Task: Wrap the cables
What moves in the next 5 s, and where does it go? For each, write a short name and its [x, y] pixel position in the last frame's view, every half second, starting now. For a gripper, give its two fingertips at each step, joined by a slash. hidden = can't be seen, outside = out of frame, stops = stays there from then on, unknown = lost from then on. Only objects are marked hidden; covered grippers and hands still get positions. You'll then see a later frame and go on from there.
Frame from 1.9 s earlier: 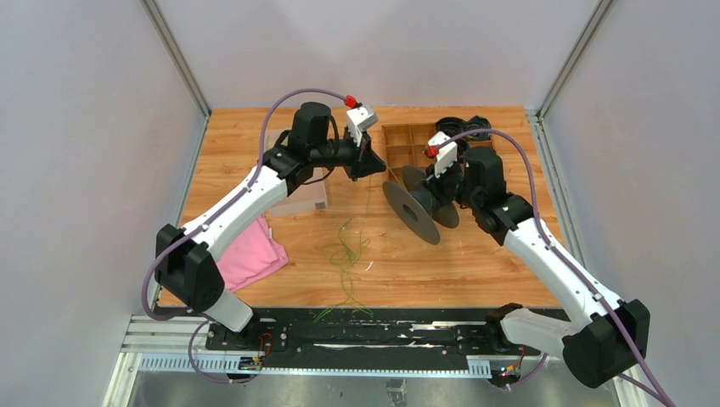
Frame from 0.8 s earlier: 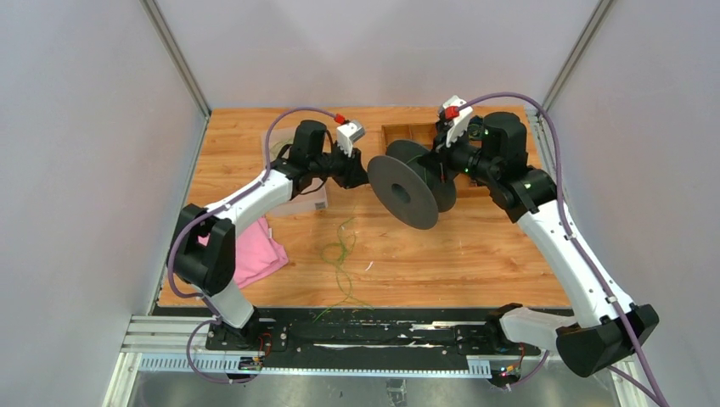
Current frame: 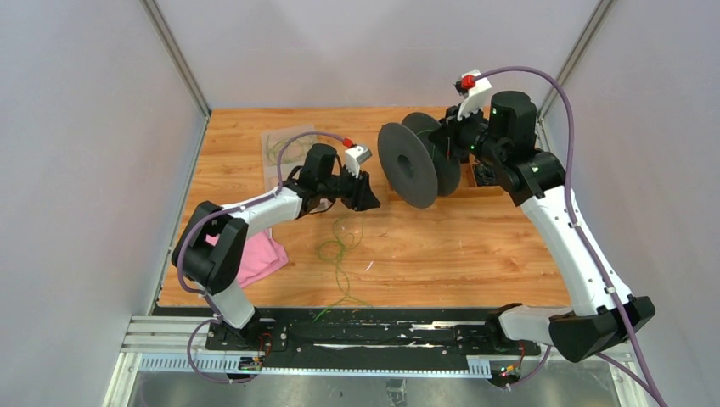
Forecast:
dark grey cable spool: [419, 160] [430, 148] [434, 145] [436, 144] [438, 143] [440, 145] [439, 160] [433, 181] [426, 192] [423, 194] [421, 197]
thin green cable: [341, 259] [343, 259] [345, 259] [347, 259] [352, 263] [364, 266] [372, 264] [370, 261] [367, 261] stops
robot's left gripper: [376, 199]/[381, 204] [379, 211]/[383, 215] [373, 207]/[382, 218] [374, 207]/[377, 211] [385, 223]/[385, 223] [409, 227]/[409, 227] [418, 206]/[418, 206] [411, 191]/[411, 191] [400, 179]/[400, 179] [390, 177]/[390, 177] [385, 179]/[385, 180]
robot's right gripper: [430, 135]/[431, 134] [443, 123]/[445, 122] [448, 121]/[449, 121] [448, 121]/[450, 121] [452, 118]/[453, 118] [455, 120]/[456, 120] [446, 138]/[447, 138] [437, 155]/[438, 154] [428, 168]/[429, 167] [423, 170]/[424, 169] [422, 175]/[423, 174]

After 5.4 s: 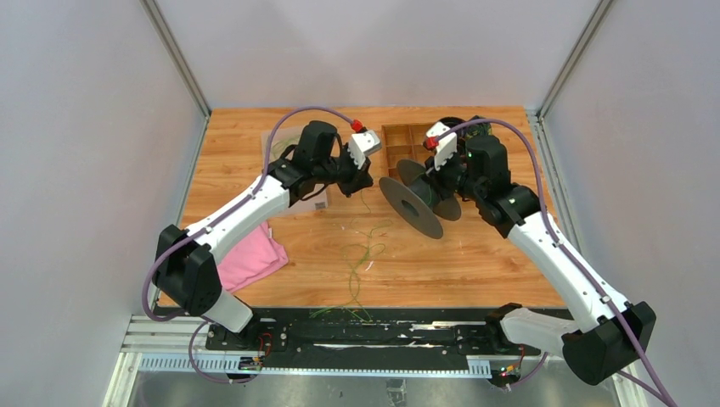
dark grey cable spool: [420, 199] [421, 192] [424, 178] [429, 172] [430, 168] [431, 153] [438, 144] [441, 142] [437, 153] [431, 169] [424, 175]
thin green cable: [361, 263] [360, 265] [360, 265] [361, 262] [363, 256] [365, 260] [369, 273] [373, 277] [372, 269] [368, 249] [365, 230]
robot's left gripper: [372, 181]/[373, 182] [370, 180]/[373, 184] [372, 194]/[381, 206] [368, 205]/[382, 213] [378, 211]/[379, 211] [383, 229]/[383, 229] [395, 251]/[395, 251] [405, 251]/[405, 251] [416, 227]/[416, 227] [410, 177]/[410, 177] [394, 157]/[394, 157]
robot's right gripper: [422, 176]/[423, 175] [426, 165]/[427, 164] [430, 150]/[431, 150] [435, 147]/[436, 147] [436, 145]/[437, 145] [442, 128]/[443, 128] [452, 120]/[454, 120] [454, 118]/[456, 118] [449, 129]/[450, 128] [441, 142]/[442, 142] [428, 158]/[429, 158]

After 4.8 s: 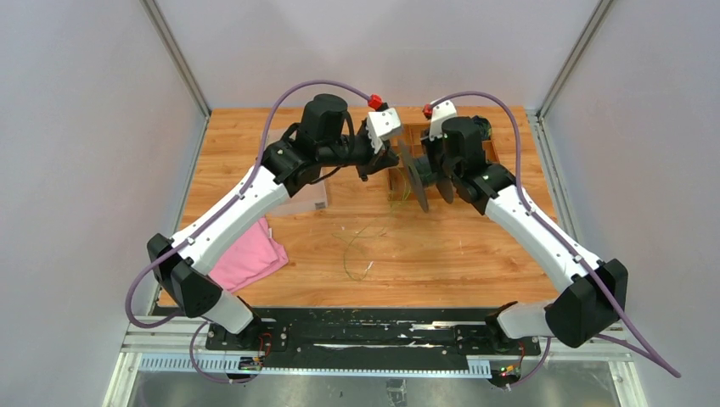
dark grey cable spool: [425, 172] [422, 179] [419, 185] [415, 192] [416, 185] [418, 178] [421, 172] [423, 168] [424, 167] [427, 160] [434, 147]
thin green cable: [369, 232] [360, 228] [351, 223] [342, 219] [334, 217] [328, 216] [334, 217] [343, 218] [351, 219] [364, 226] [380, 234]
robot's left gripper: [399, 161]/[399, 161] [387, 151]/[387, 151] [372, 151]/[372, 151] [364, 158]/[364, 158] [369, 171]/[369, 172] [365, 172]/[373, 179] [352, 160]/[368, 180] [365, 175]/[379, 193] [383, 181]/[395, 194] [399, 194]/[399, 195] [412, 217]/[412, 217]
robot's right gripper: [432, 149]/[433, 148] [425, 164]/[426, 163] [419, 168]/[420, 167] [420, 169]/[421, 168] [421, 159]/[422, 158] [427, 152]/[428, 151] [429, 151]/[430, 150] [433, 142]/[434, 141] [433, 143]/[435, 142] [435, 139]/[437, 138] [447, 121]/[448, 121]

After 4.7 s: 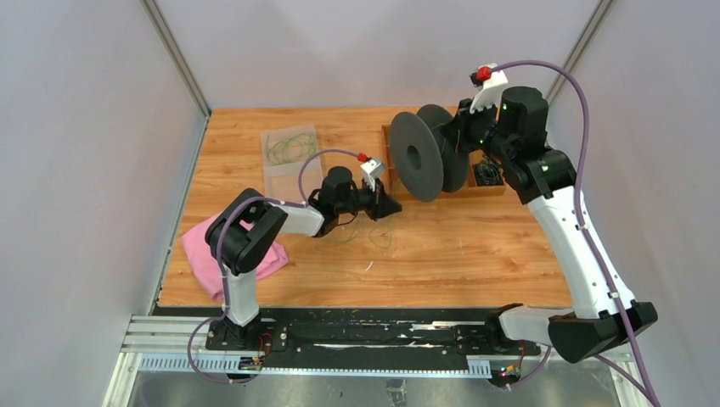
dark grey cable spool: [430, 153] [438, 141] [442, 138] [440, 147] [438, 156] [436, 167] [429, 182] [426, 173] [424, 160] [417, 156] [418, 169]
thin green cable: [370, 230] [390, 237] [407, 235] [403, 234] [398, 233] [392, 231] [385, 215] [387, 224] [389, 241] [389, 243] [401, 238]
robot's left gripper: [402, 208]/[402, 208] [421, 228]/[421, 228] [440, 257]/[440, 257] [451, 265]/[451, 265] [443, 242]/[443, 242] [430, 207]/[430, 207] [418, 173]/[418, 173] [430, 200]/[430, 200] [433, 229]/[433, 229] [431, 245]/[431, 245] [445, 227]/[445, 227]
robot's right gripper: [442, 128]/[443, 127] [454, 118]/[455, 118] [456, 117]/[457, 117] [455, 123]/[457, 123] [446, 144]/[448, 144] [440, 151]/[442, 151] [432, 161]/[434, 161] [427, 156]/[428, 156] [426, 142]/[428, 142] [426, 137]/[427, 137] [426, 154]/[427, 154]

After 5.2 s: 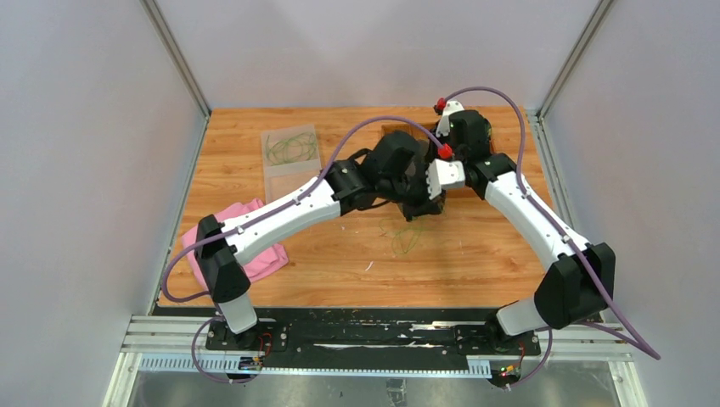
dark grey cable spool: [419, 177] [426, 190] [416, 196] [411, 199] [407, 201] [405, 193] [406, 187] [409, 181] [412, 167] [415, 162] [421, 153]
thin green cable: [405, 234] [395, 226] [364, 198] [357, 189] [350, 183] [349, 189] [353, 188] [359, 189] [367, 192] [372, 197] [376, 206]
robot's left gripper: [442, 212]/[442, 212] [422, 183]/[422, 183] [398, 163]/[398, 163] [377, 146]/[377, 146] [371, 151]/[371, 151] [371, 165]/[371, 165] [372, 171]/[372, 172] [374, 173]/[375, 175] [375, 177]/[377, 180] [377, 182]/[379, 185] [370, 195]/[374, 204]
robot's right gripper: [426, 158]/[427, 157] [430, 166]/[431, 165] [421, 172]/[423, 171] [413, 177]/[414, 177] [411, 179]/[411, 178] [410, 169]/[411, 168] [414, 161]/[415, 160] [419, 154]/[420, 153] [424, 140]/[425, 139] [428, 134]/[429, 134] [436, 124]/[437, 124]

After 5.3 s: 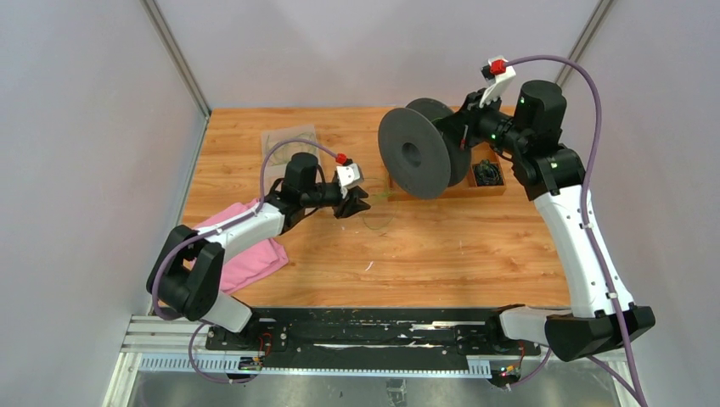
dark grey cable spool: [424, 148] [432, 145] [438, 144] [443, 149] [449, 139] [466, 134] [493, 120] [496, 117] [487, 122] [465, 135] [448, 142]
thin green cable: [378, 210] [377, 207] [376, 201] [372, 189] [372, 182] [387, 178] [397, 168] [396, 168] [378, 213] [384, 226] [380, 228]
robot's left gripper: [368, 197]/[371, 206] [362, 212]/[362, 212] [344, 222]/[344, 222] [324, 221]/[324, 223] [322, 235]/[319, 242] [308, 245]/[306, 251] [290, 240]/[288, 246] [273, 233]/[270, 241] [309, 227]/[300, 251] [348, 203]/[342, 228] [380, 178]/[391, 198]
robot's right gripper: [438, 121]/[439, 121] [441, 119]/[442, 119] [456, 120]/[457, 120] [458, 125]/[460, 125] [465, 112]/[466, 112] [481, 108]/[483, 108] [510, 96]/[512, 96] [515, 92]/[517, 92] [501, 98]/[502, 98] [478, 110]/[480, 110] [461, 116]/[463, 115]

